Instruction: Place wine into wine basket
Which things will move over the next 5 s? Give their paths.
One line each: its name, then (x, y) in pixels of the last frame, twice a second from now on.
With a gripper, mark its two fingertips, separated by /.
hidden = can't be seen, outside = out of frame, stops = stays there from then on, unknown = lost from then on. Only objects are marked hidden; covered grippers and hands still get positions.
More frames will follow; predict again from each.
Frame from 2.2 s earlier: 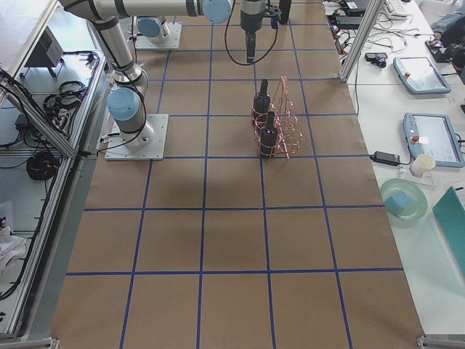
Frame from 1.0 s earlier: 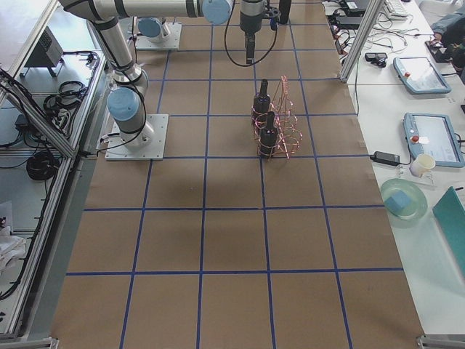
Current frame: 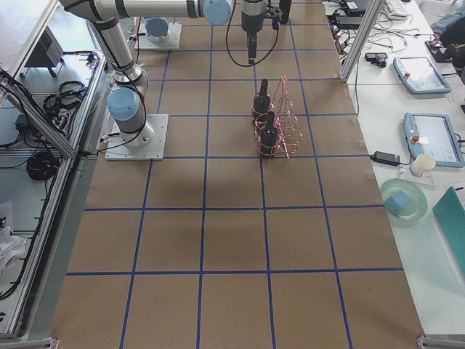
dark wine bottle: (285, 9) (285, 9) (285, 9) (285, 9) (285, 9) (285, 9) (285, 9) (285, 9) (284, 9) (281, 8) (274, 17)

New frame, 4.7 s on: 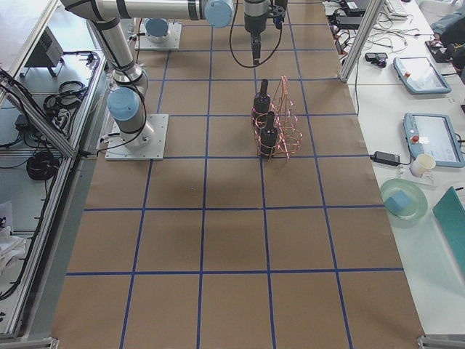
dark wine bottle: (280, 8) (270, 24) (261, 36) (252, 48) (246, 56) stops
robot's left gripper: outside (271, 3)/(271, 6) (255, 32)/(254, 35) (250, 36)/(249, 39) (250, 35)/(250, 39) (250, 37)/(249, 40) (250, 35)/(249, 41) (257, 17)/(259, 27) outside outside outside
robot's right gripper: (255, 50)/(256, 65) (255, 51)/(255, 66) (255, 51)/(255, 66) (255, 51)/(255, 66) (255, 51)/(255, 66) (255, 51)/(255, 66) (255, 51)/(255, 66) (253, 46)/(254, 61) (248, 31)/(248, 45) (249, 23)/(248, 35) (247, 27)/(246, 39)

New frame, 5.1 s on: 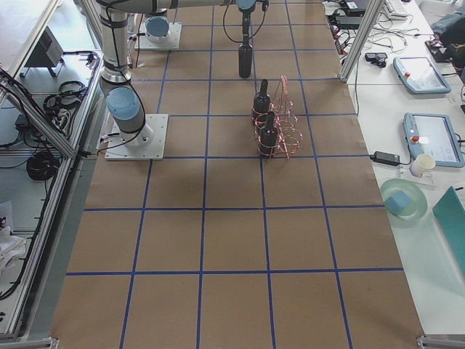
dark wine bottle: (246, 57) (246, 57) (246, 57) (246, 57) (245, 57) (239, 55) (234, 53) (229, 52) (227, 63) (243, 76) (259, 90)
robot's right gripper: (246, 30)/(245, 41) (245, 35)/(243, 46) (248, 33)/(247, 44) (247, 37)/(246, 46) (246, 38)/(245, 45) (244, 41)/(244, 45) (243, 32)/(243, 36) (229, 32)/(229, 37) (231, 57)/(233, 62) (253, 69)/(255, 75) (264, 72)/(267, 78)

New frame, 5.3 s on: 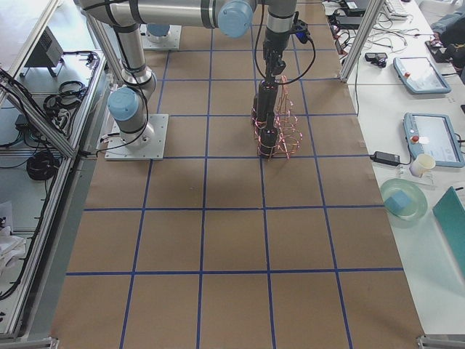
dark wine bottle: (267, 97) (270, 101) (271, 103) (270, 104) (270, 105) (269, 105) (269, 108) (269, 111) (269, 115) (268, 117) (268, 119)
robot's right gripper: (268, 76)/(271, 82) (272, 81)/(275, 87) (272, 84)/(275, 89) (271, 84)/(274, 90) (271, 85)/(274, 91) (270, 86)/(273, 92) (270, 91)/(274, 97) (271, 94)/(274, 100) (270, 99)/(273, 105) (269, 102)/(272, 108) (268, 103)/(271, 109)

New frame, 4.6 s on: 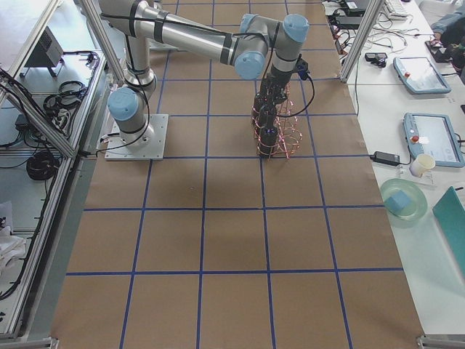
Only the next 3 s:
robot's right gripper: (269, 102)/(271, 108) (268, 104)/(271, 110) (267, 105)/(270, 111) (271, 88)/(277, 103) (258, 58)/(260, 73) (249, 42)/(249, 56) (249, 41)/(249, 56)

